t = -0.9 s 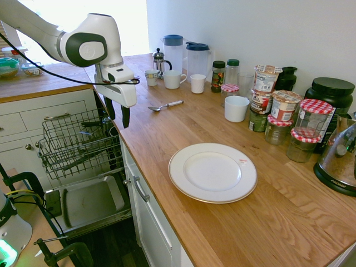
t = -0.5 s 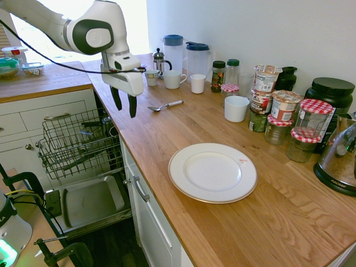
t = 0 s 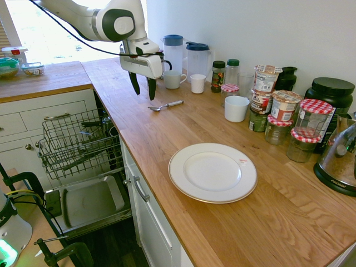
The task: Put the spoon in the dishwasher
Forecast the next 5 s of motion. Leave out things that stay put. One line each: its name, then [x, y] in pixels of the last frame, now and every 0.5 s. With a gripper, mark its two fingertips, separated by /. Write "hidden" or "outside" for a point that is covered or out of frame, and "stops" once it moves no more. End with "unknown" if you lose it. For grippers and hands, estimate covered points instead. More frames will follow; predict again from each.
metal spoon with white handle: [166, 106] [166, 106] [166, 106] [166, 106] [166, 106] [166, 106] [157, 103] [126, 89] [96, 98] [74, 118] [72, 127]
gripper: [154, 98]/[142, 93] [162, 100]/[153, 94] [164, 107]/[157, 100] [164, 108]/[157, 102] [166, 108]/[160, 103] [166, 108]/[162, 104] [163, 107]/[162, 106] [137, 85]/[137, 85] [91, 100]/[90, 100] [73, 120]/[73, 120] [72, 128]/[72, 128]

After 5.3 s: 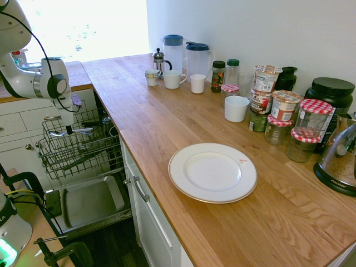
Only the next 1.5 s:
metal spoon with white handle: [71, 132] [77, 146] [79, 151] [78, 160]
gripper: [70, 133]/[70, 133] [77, 146]/[77, 146] [79, 149]/[79, 149] [78, 148]/[77, 145]

